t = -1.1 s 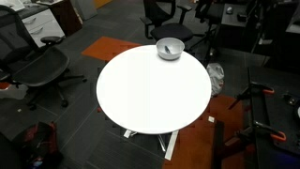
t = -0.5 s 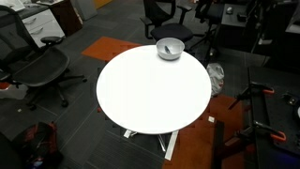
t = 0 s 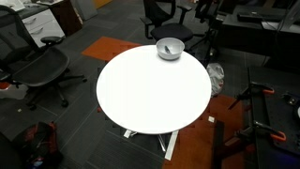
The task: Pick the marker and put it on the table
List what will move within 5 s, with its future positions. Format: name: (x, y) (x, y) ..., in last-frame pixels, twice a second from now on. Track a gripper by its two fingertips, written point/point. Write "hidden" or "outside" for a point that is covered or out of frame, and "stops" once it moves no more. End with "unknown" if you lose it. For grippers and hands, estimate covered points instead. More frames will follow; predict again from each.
gripper: (215, 15)/(213, 27) (191, 1)/(178, 7) (187, 12)/(172, 15) (184, 26)/(168, 28) (182, 33)/(166, 35) (181, 39)/(166, 41) (181, 44)/(167, 48) (178, 46)/(165, 49) (177, 47)/(164, 50) (177, 49)/(165, 52) (173, 51)/(167, 52)

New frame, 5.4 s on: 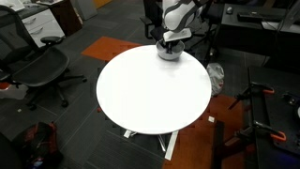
teal marker: (169, 51) (165, 45) (163, 34) (162, 38) (161, 58) (160, 77) (158, 91) (156, 101) (155, 108) (155, 112) (154, 115)
gripper: (171, 51)/(168, 51) (165, 42)/(162, 43) (162, 29)/(159, 30) (159, 32)/(156, 33) (157, 47)/(154, 49) (154, 75)/(152, 77) (152, 90)/(151, 93) (151, 99)/(150, 102) (151, 105)/(149, 109) (151, 102)/(147, 110) (149, 94)/(140, 110)

